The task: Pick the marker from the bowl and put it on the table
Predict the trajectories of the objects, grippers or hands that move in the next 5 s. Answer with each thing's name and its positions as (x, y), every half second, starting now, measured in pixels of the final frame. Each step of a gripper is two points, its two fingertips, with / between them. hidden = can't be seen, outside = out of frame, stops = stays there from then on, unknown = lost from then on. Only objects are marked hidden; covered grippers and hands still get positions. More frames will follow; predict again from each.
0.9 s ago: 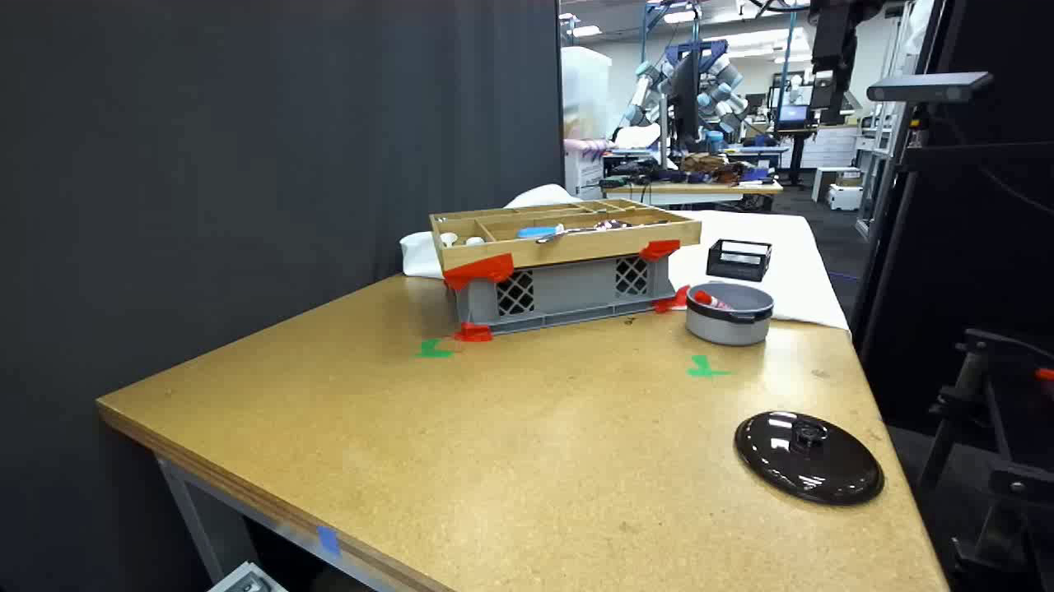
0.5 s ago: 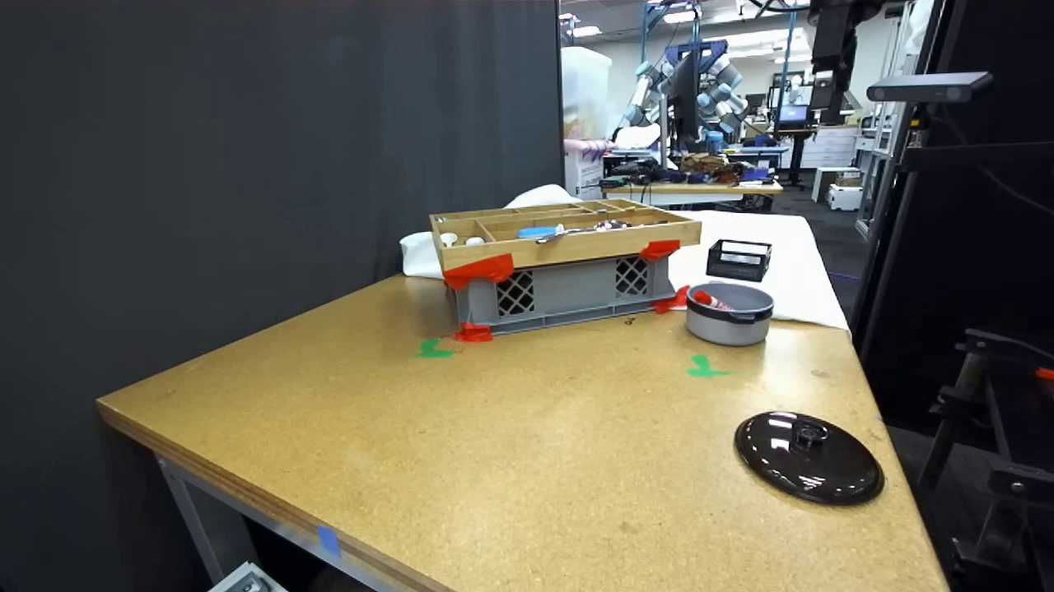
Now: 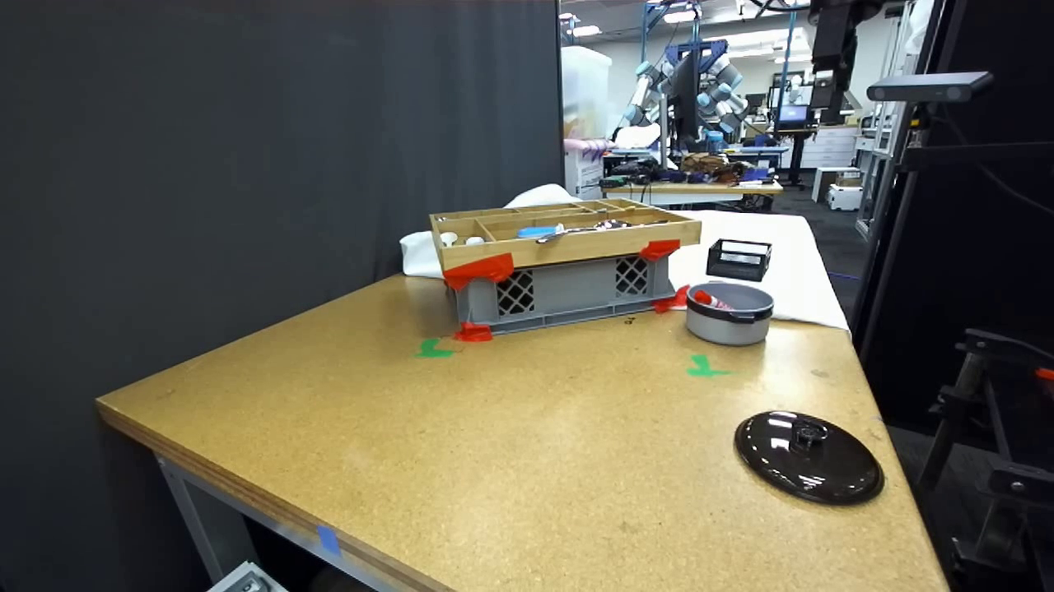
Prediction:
gripper: (828, 121)/(822, 110) (810, 179)/(781, 167) (806, 229)/(757, 216) (795, 235)/(741, 217) (795, 244)/(737, 226) (790, 279)/(730, 264) (757, 293)/(707, 279) (718, 301)/(688, 284) (717, 303)/(693, 282) (753, 305)/(715, 283) (757, 306)/(716, 283)

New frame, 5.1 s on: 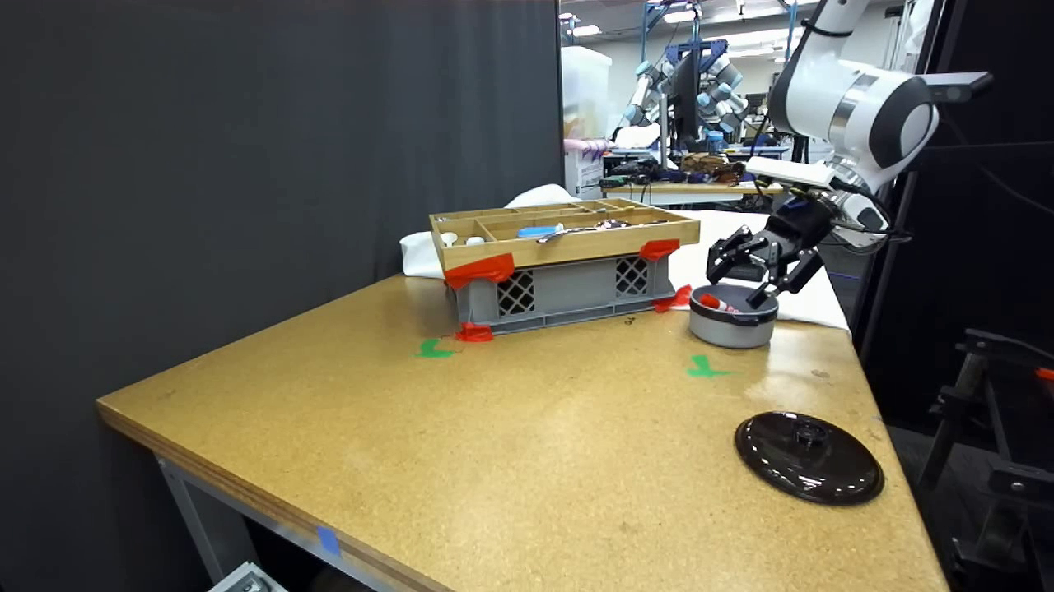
red and white marker: (728, 309) (725, 307) (725, 306) (719, 283) (704, 289) (673, 350) (642, 388) (618, 391) (597, 385) (576, 378) (570, 375)
gripper: (755, 308)/(716, 285) (736, 324)/(716, 311) (716, 323)/(709, 318) (711, 291)/(703, 285) (699, 301)/(686, 293) (680, 383)/(663, 373) (644, 417)/(626, 407) (654, 421)/(600, 390) (660, 404)/(598, 367) (693, 349)/(633, 317) (755, 280)/(692, 250)

